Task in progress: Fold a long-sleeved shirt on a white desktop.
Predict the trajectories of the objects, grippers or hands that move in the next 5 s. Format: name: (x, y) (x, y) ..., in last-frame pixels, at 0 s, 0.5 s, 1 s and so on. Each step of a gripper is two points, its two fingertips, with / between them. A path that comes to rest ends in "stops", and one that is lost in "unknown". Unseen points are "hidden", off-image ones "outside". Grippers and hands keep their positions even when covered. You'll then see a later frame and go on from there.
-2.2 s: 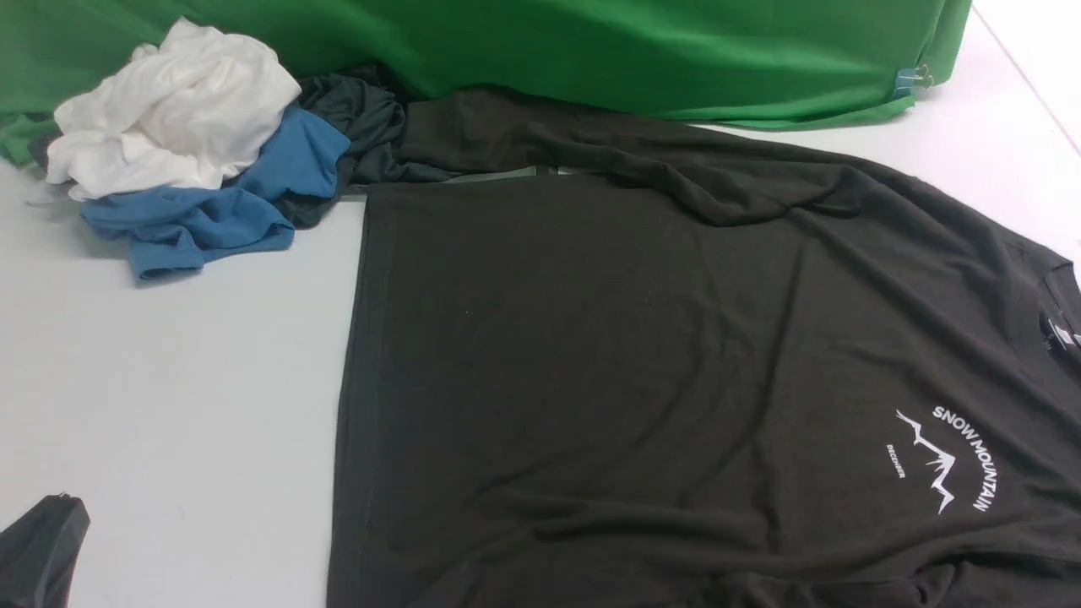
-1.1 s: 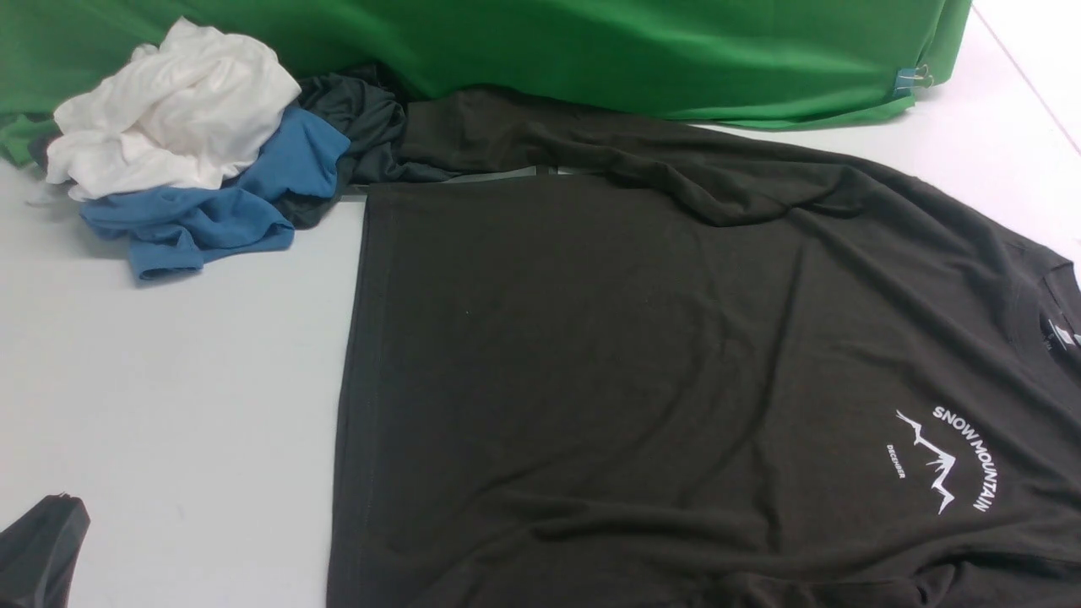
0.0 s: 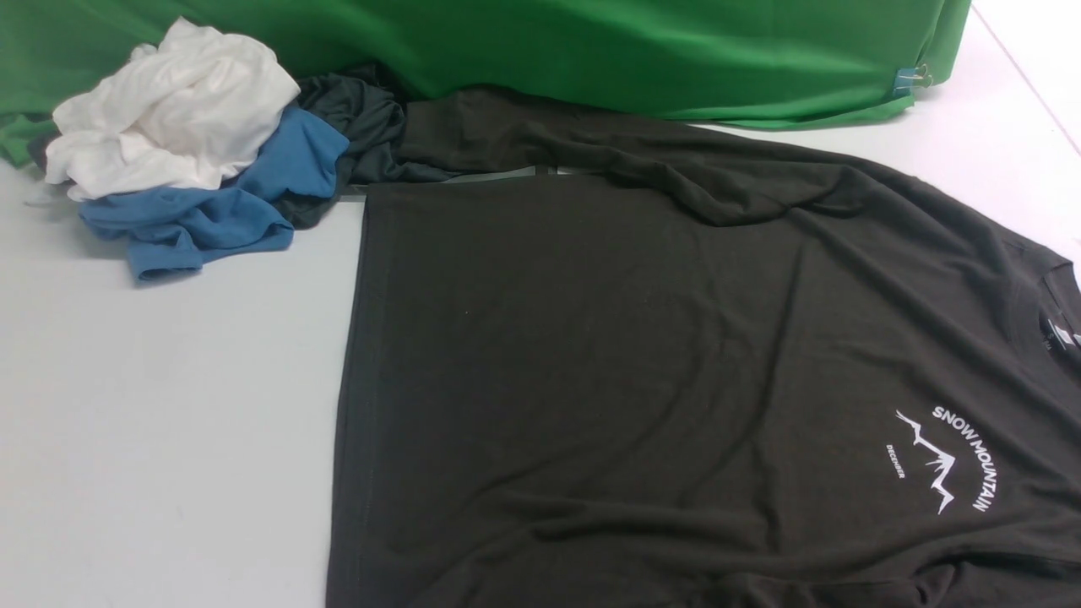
robot's left gripper: outside (210, 425)/(213, 426) outside outside outside outside outside outside outside stops
robot's right gripper: outside outside outside outside outside outside/(1067, 582) outside outside outside/(978, 604) outside/(897, 560) outside/(866, 565)

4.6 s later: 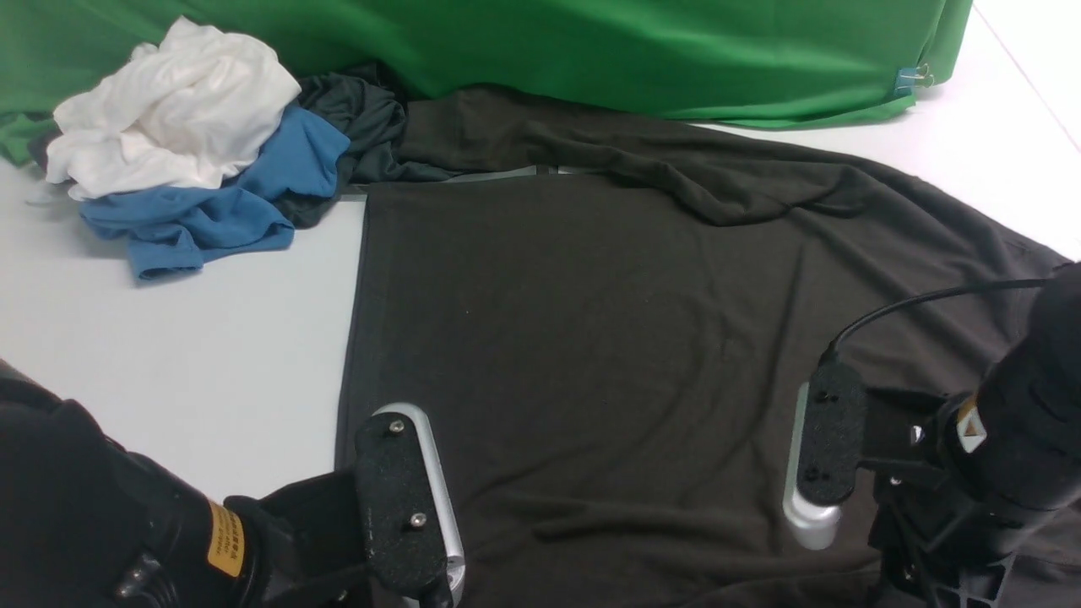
robot's left gripper: outside outside outside outside outside outside outside outside (375, 572)/(378, 583) (376, 489)/(381, 497) (384, 449)/(389, 457)
robot's right gripper: outside/(896, 564) outside/(867, 572) outside/(859, 602) (860, 587)/(859, 583) outside/(851, 547) outside/(849, 589) (859, 582)/(859, 576) (866, 528)/(868, 522) (860, 505)/(862, 499) (849, 464)/(852, 459) (826, 446)/(830, 442)

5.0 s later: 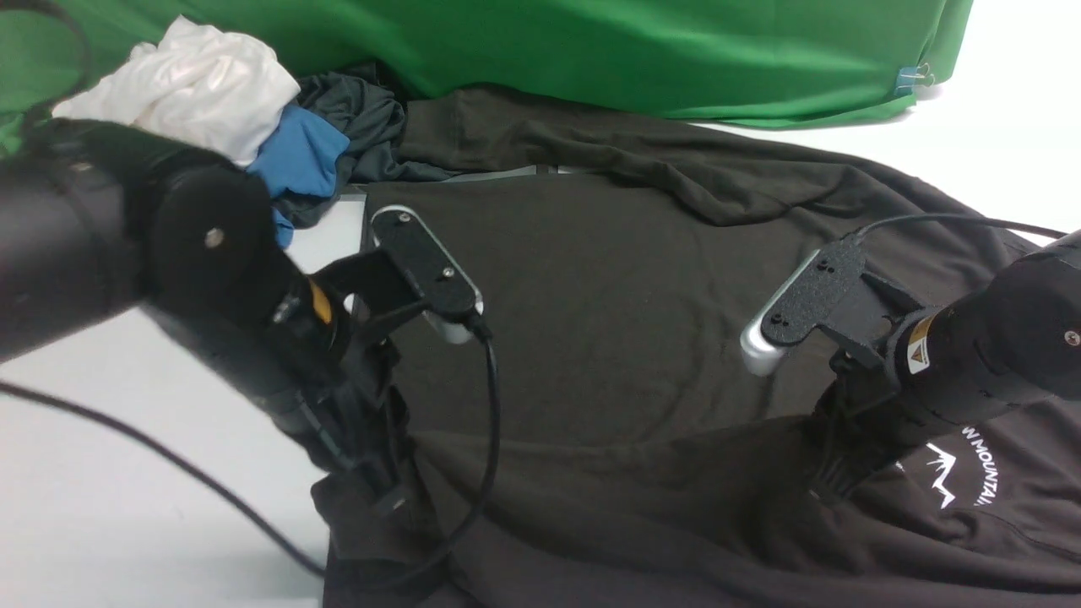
robot's left gripper: (384, 449)/(389, 457) (386, 415)/(391, 421) (398, 401)/(403, 407) (390, 364)/(406, 388) (361, 337)/(380, 356) (386, 433)/(391, 476) (392, 466)/(389, 507) (377, 487)/(377, 493) (333, 464)/(329, 479) (341, 439)/(347, 501) (339, 584)/(340, 586)
robot's right gripper: (826, 446)/(830, 442) (834, 405)/(838, 401) (816, 413)/(820, 410) (807, 404)/(817, 396) (821, 381)/(866, 357) (774, 475)/(815, 435) (767, 469)/(808, 429) (760, 460)/(801, 420) (756, 456)/(797, 415) (788, 487)/(829, 445) outside

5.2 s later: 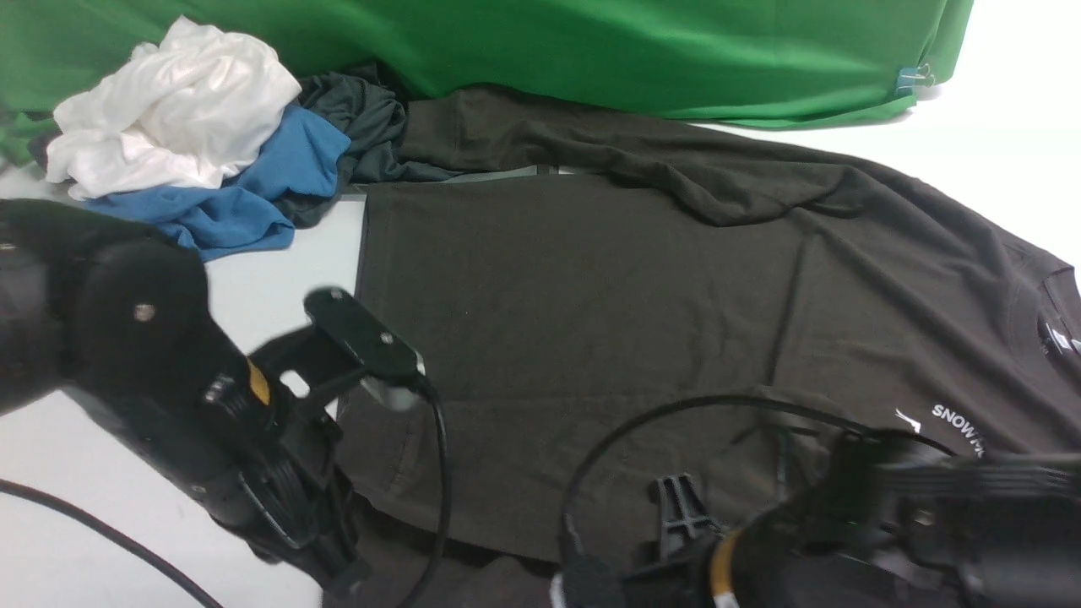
robot's left gripper: (336, 545)/(337, 546) (332, 452)/(334, 454) (331, 449)/(332, 451) (331, 449)/(332, 451) (330, 451)/(332, 453) (329, 458)/(331, 460) (398, 350)/(399, 351) (389, 131)/(390, 133) (434, 105)/(447, 131) (440, 114)/(451, 141) (453, 145)/(455, 152)
robot's right gripper: outside/(658, 606) outside/(651, 580) outside outside/(652, 602) outside outside (692, 389)/(709, 355) (771, 238)/(796, 215) (763, 228)/(785, 202) stops

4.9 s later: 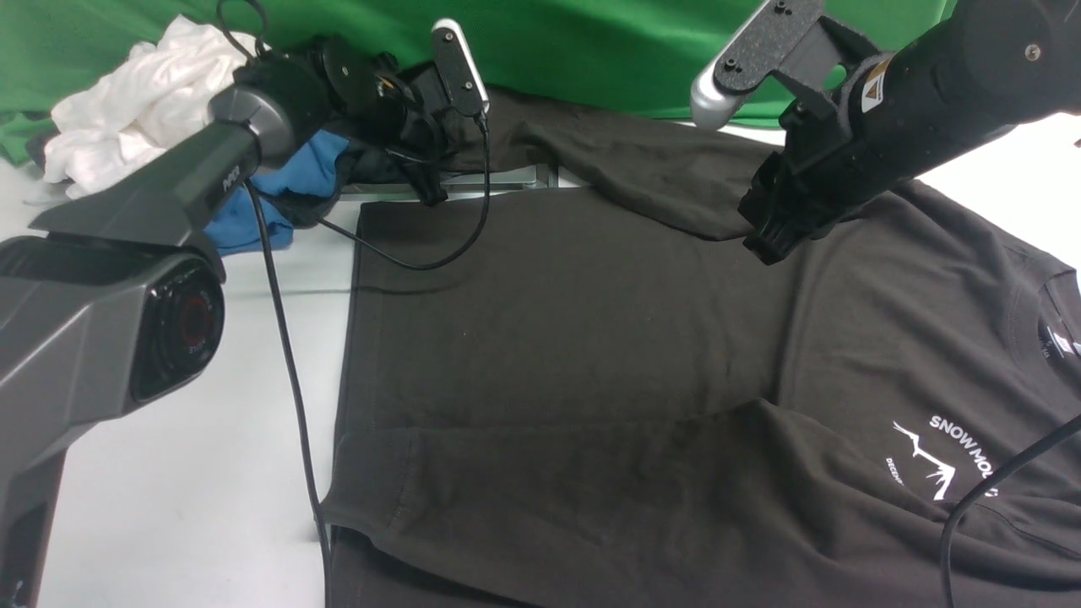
robot's left gripper: (453, 148)/(454, 150) (440, 129)/(446, 160) (443, 151)/(445, 160) (439, 115)/(439, 116) (460, 141)/(464, 175) (464, 148)/(467, 163) (474, 136)/(475, 140) (457, 111)/(458, 115) (433, 119)/(434, 123) (429, 103)/(431, 110) (421, 95)/(427, 118)
robot's right gripper: (760, 227)/(782, 202) (759, 226)/(781, 201) (755, 237)/(776, 212) (743, 234)/(763, 210) (743, 239)/(762, 216) (744, 240)/(763, 217) (744, 240)/(763, 218) (767, 240)/(793, 212) (703, 234)/(735, 194) (685, 241)/(710, 209) (692, 231)/(719, 203)

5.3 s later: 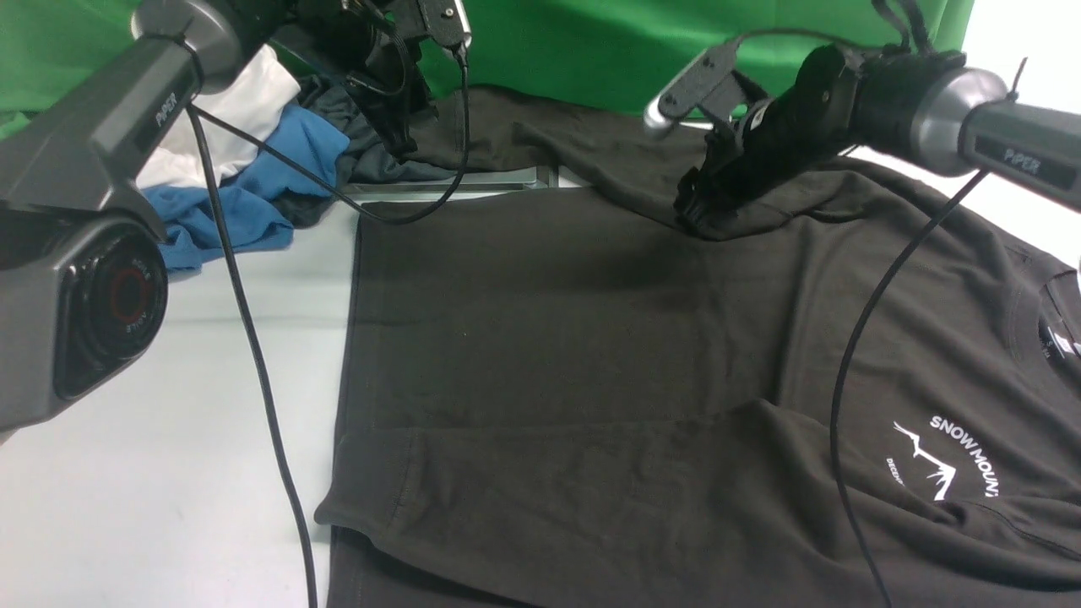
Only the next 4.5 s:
robot's left gripper: (425, 93)/(432, 118) (433, 91)/(440, 115) (431, 84)/(439, 109) (421, 128)/(428, 151) (429, 138)/(437, 171) (432, 147)/(435, 158) (440, 132)/(440, 134) (422, 122)/(423, 124) (390, 157)/(390, 159) (361, 236)/(361, 237)
robot's right gripper: (685, 220)/(715, 191) (695, 233)/(720, 210) (716, 205)/(719, 202) (718, 194)/(721, 191) (718, 195)/(721, 192) (718, 194)/(721, 191) (718, 194)/(721, 191) (719, 197)/(722, 194) (733, 203)/(736, 199) (767, 226)/(769, 222)

